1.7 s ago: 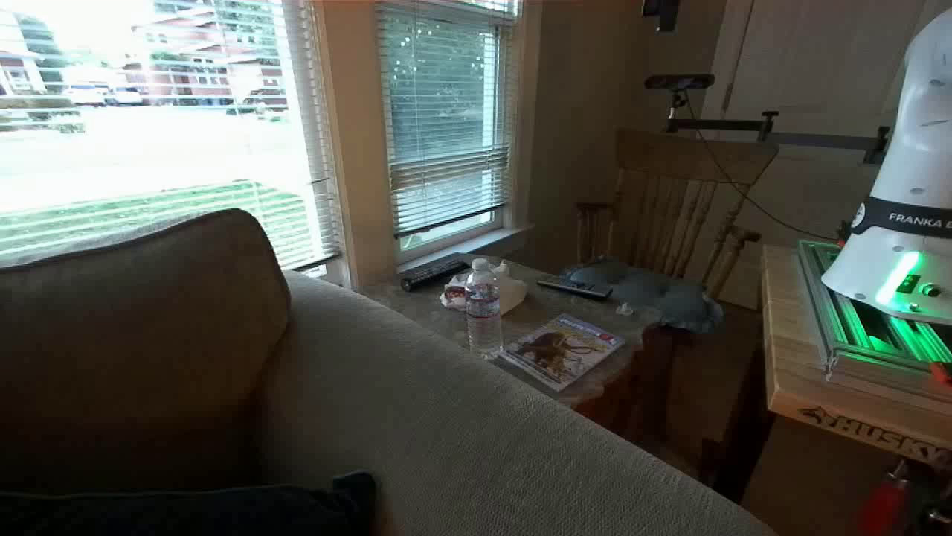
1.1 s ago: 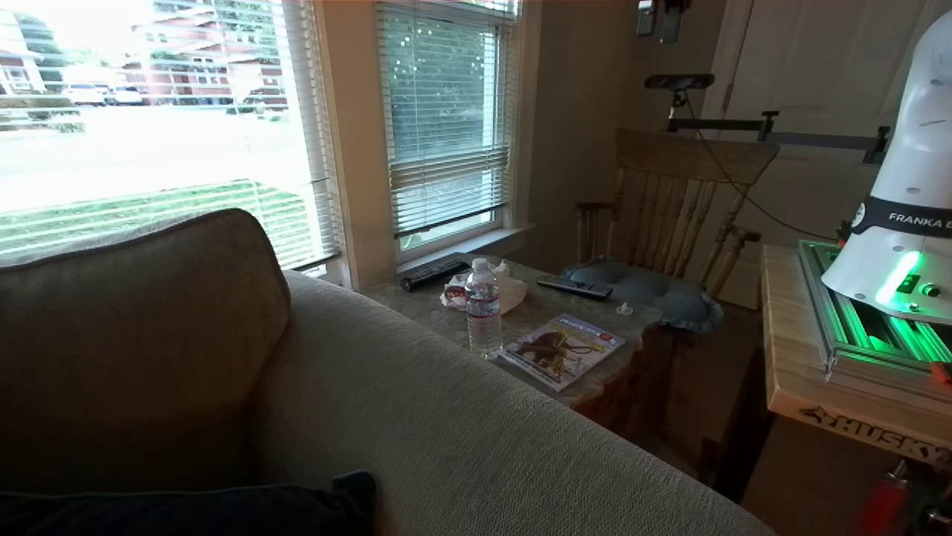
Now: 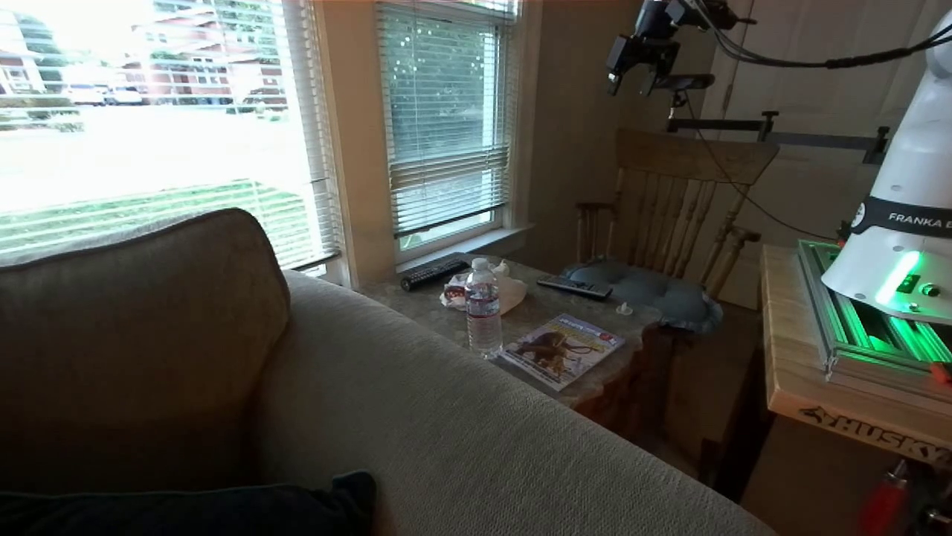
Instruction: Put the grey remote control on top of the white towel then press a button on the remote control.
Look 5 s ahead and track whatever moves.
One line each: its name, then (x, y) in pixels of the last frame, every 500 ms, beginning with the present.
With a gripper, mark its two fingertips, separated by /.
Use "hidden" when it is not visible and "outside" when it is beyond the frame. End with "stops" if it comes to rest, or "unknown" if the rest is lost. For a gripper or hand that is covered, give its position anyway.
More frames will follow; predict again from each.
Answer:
gripper: (642, 95)/(611, 95) (646, 99)/(615, 99) (645, 126)/(617, 124) (617, 139)/(592, 132) (621, 156)/(597, 150) (626, 171)/(601, 167) (625, 175)/(602, 172) (608, 188)/(589, 186) (599, 216)/(578, 217) (580, 227)/(559, 229) (568, 233)/(549, 234)

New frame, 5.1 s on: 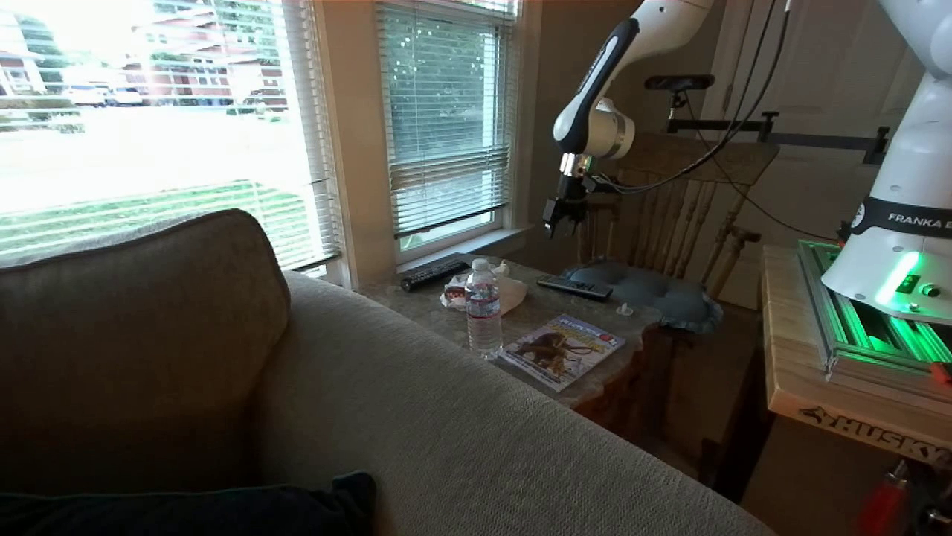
grey remote control: (574, 287) (574, 287) (574, 287) (574, 287) (574, 287) (574, 287) (574, 287) (574, 287) (570, 285) (551, 267) (533, 245)
gripper: (569, 236)/(549, 238) (571, 243)/(551, 245) (568, 251)/(550, 254) (575, 268)/(560, 273) (585, 273)/(573, 281) (585, 274)/(574, 285) (580, 276)/(568, 288) (576, 282)/(567, 291) (572, 284)/(565, 291) (552, 265)/(544, 271) (536, 243)/(528, 248)

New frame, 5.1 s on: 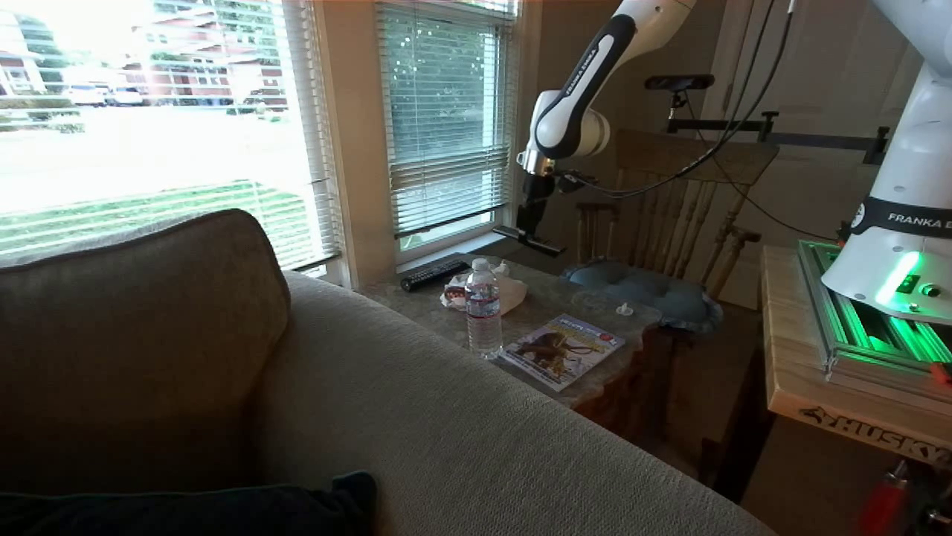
grey remote control: (528, 240) (519, 247) (510, 254) (501, 261) (493, 268) (491, 275) stops
gripper: (529, 238)/(522, 243) (509, 237)/(503, 242) (511, 252)/(504, 257) (504, 259)/(498, 264) (495, 263)/(489, 268) (491, 259)/(480, 267) (498, 244)/(487, 253) (509, 225)/(496, 233) (500, 233)/(493, 241) stops

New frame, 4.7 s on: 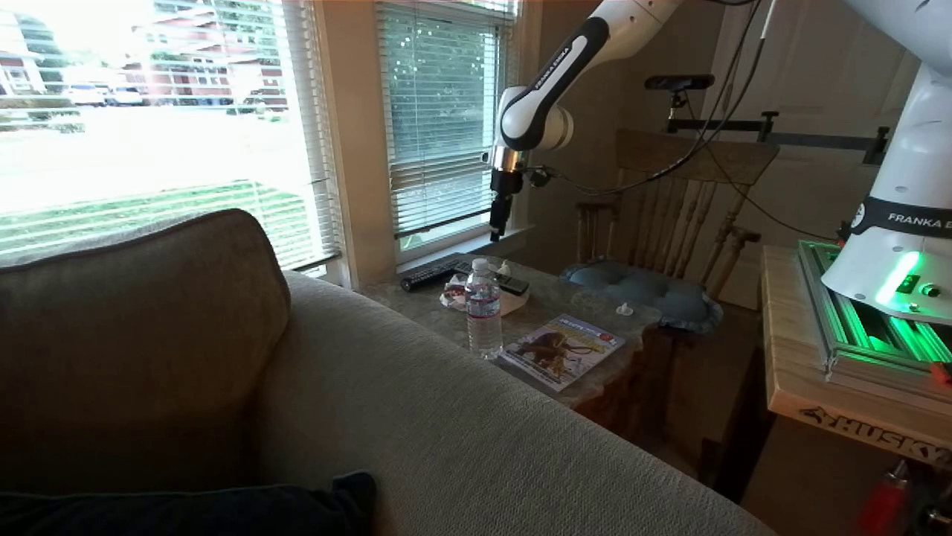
gripper: (500, 235)/(495, 241) (491, 234)/(489, 237) (479, 240)/(479, 240) (470, 244)/(470, 244) (470, 242)/(470, 242) (460, 245)/(460, 245) (457, 256)/(457, 256) (454, 263)/(454, 263) stops

